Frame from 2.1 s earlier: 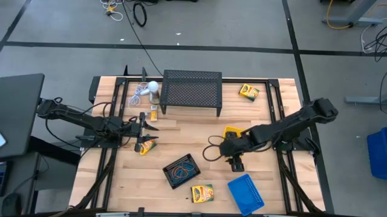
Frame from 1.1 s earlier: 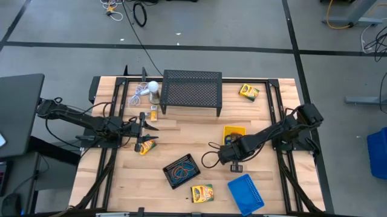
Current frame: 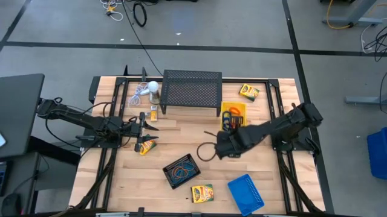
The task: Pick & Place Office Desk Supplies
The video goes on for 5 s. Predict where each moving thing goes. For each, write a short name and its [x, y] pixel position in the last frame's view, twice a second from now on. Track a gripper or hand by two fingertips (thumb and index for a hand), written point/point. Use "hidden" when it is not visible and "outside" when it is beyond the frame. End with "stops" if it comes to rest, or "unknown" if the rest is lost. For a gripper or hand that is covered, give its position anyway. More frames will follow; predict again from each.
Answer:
yellow basket with scissors: [233, 116] [218, 98] [212, 88] [195, 85] [190, 84] [191, 85] [192, 86] [194, 87] stops
robot's right gripper: [231, 133]/[231, 133] [216, 114]/[216, 114] [214, 104]/[214, 104] [195, 101]/[195, 101] [194, 98]/[194, 98] [195, 101]/[195, 101] [195, 102]/[195, 102] [197, 106]/[197, 105] [197, 108]/[195, 101] [195, 107]/[193, 99] [193, 103]/[192, 95]

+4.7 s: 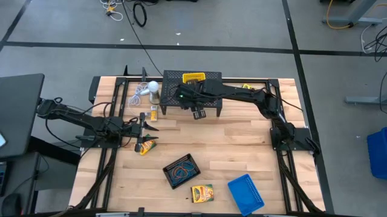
black basket with rubber bands: [181, 171] [181, 171] [181, 171] [181, 171] [181, 171] [182, 169] [182, 165] [183, 159] [189, 151] stops
robot's right gripper: [193, 105]/[192, 97] [198, 109]/[197, 101] [214, 146]/[212, 137] [213, 171]/[210, 163] [205, 182]/[201, 175] [199, 181]/[194, 174] [198, 173]/[194, 167] [200, 158]/[198, 155] [207, 145]/[206, 142] [210, 156]/[208, 150] [190, 168]/[189, 160]

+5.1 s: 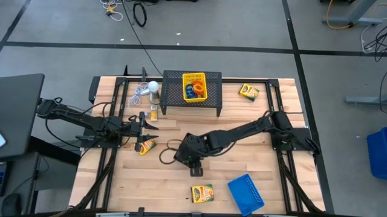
black basket with rubber bands: [190, 150] [190, 150] [190, 150] [195, 146] [206, 144] [201, 142] [192, 140] [189, 141] stops
robot's left gripper: [159, 129]/[158, 136] [159, 129]/[158, 136] [159, 129]/[158, 136] [159, 129]/[158, 136] [159, 129]/[158, 136] [159, 129]/[158, 136] [159, 130]/[158, 136] [160, 134]/[159, 141] [168, 138]/[166, 149] [178, 139]/[172, 146] [181, 138]/[174, 145]
robot's right gripper: [188, 166]/[188, 158] [185, 171]/[185, 162] [190, 170]/[190, 162] [192, 166]/[192, 161] [206, 162]/[205, 161] [210, 160]/[209, 159] [199, 157]/[198, 156] [196, 157]/[193, 151] [204, 158]/[199, 150] [213, 154]/[209, 146] [203, 164]/[199, 155]

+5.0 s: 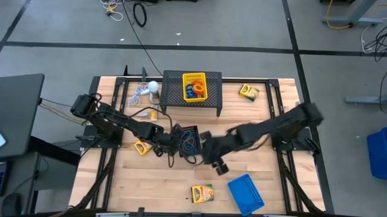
black basket with rubber bands: [189, 141] [188, 140] [186, 139] [177, 139] [163, 131] [159, 117] [163, 104] [163, 96] [165, 92] [169, 89] [170, 89]
human hand: outside outside outside outside outside outside outside outside [138, 215]/[134, 208] [145, 210]/[140, 203] [141, 212]/[137, 204]
robot's left gripper: [181, 138]/[174, 145] [183, 141]/[176, 147] [180, 138]/[180, 138] [171, 142]/[171, 142] [155, 134]/[155, 134] [153, 118]/[153, 118] [156, 106]/[156, 106] [156, 98]/[156, 98] [159, 94]/[159, 94] [162, 93]/[162, 93] [163, 91]/[162, 91]
robot's right gripper: [203, 164]/[199, 155] [224, 141]/[223, 131] [229, 144]/[228, 135] stops

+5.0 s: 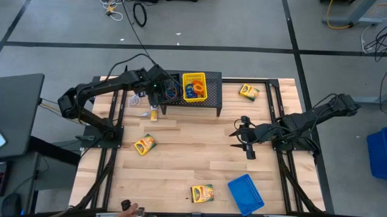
human hand: [141, 212]/[137, 204] [139, 209]/[133, 200] [140, 212]/[129, 200] [136, 214]/[115, 202] outside outside outside outside outside outside outside
robot's left gripper: [163, 91]/[162, 91] [164, 90]/[161, 91] [165, 84]/[161, 86] [162, 79]/[157, 81] [161, 77]/[158, 82] [171, 97]/[170, 103] [153, 95]/[153, 100] [151, 99]/[152, 104] stops
robot's right gripper: [230, 146]/[229, 136] [230, 146]/[229, 136] [230, 146]/[229, 136] [230, 146]/[229, 136] [227, 145]/[226, 135] [218, 142]/[217, 132] [212, 139]/[212, 129] [207, 106]/[207, 105] [211, 88]/[211, 88] [211, 90]/[211, 90] [206, 92]/[206, 92]

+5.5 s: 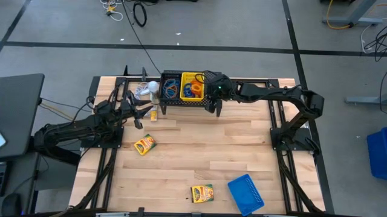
robot's right gripper: [203, 94]/[203, 94] [203, 94]/[203, 94] [203, 91]/[203, 91] [204, 91]/[204, 91] [212, 93]/[212, 93] [208, 93]/[208, 93] [205, 94]/[205, 94] [217, 95]/[217, 95] [226, 122]/[226, 122] [219, 166]/[216, 158] [210, 192]/[206, 182]

